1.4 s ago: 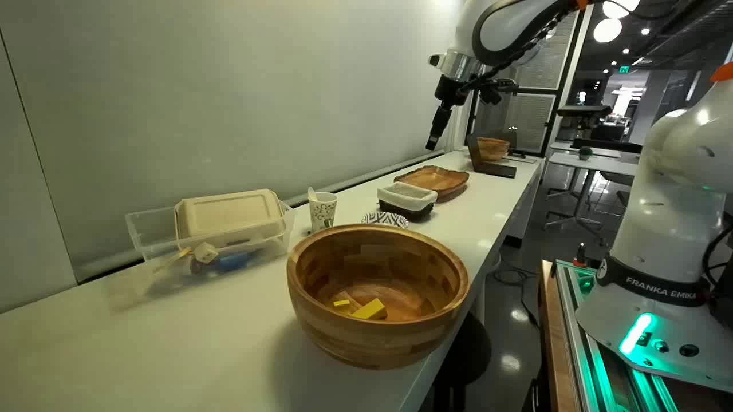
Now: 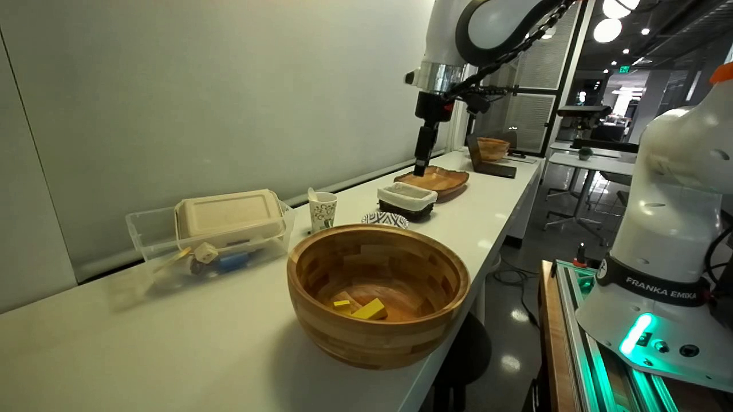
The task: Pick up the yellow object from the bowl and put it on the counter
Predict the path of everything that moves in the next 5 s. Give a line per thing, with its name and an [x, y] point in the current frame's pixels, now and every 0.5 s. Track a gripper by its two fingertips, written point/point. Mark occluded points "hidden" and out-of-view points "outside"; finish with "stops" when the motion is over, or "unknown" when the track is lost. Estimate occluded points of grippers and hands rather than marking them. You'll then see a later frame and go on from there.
small yellow block: [341, 307] [341, 307] [341, 307] [341, 307] [341, 307] [341, 307] [341, 307] [341, 307] [341, 307] [339, 299] [334, 283]
gripper: [423, 165]/[418, 176] [411, 204]/[389, 213] [410, 209]/[386, 218] [400, 232]/[372, 236] [373, 262]/[337, 260] [359, 287]/[320, 287] [356, 301]/[316, 302] [349, 309]/[325, 312] [356, 303]/[323, 309] [347, 314]/[333, 318] [340, 293]/[324, 295]

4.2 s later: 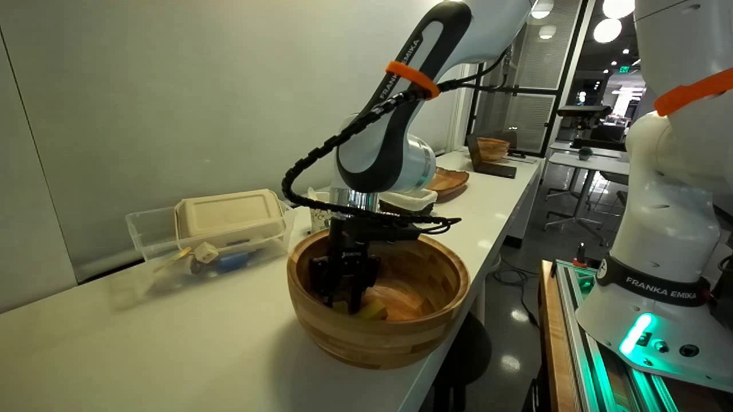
small yellow block: [341, 308] [337, 293] [338, 269] [371, 192] [395, 172] [403, 176] [402, 200] [401, 224] hidden hidden hidden
gripper: [354, 309]/[328, 314] [345, 312]/[331, 316] [336, 264]/[318, 263] [372, 185]/[357, 179] [413, 173]/[400, 167] [410, 175]/[398, 170] [413, 205]/[402, 201] [404, 235]/[393, 231] [395, 250]/[384, 246] [392, 244]/[371, 238] [394, 207]/[361, 206]

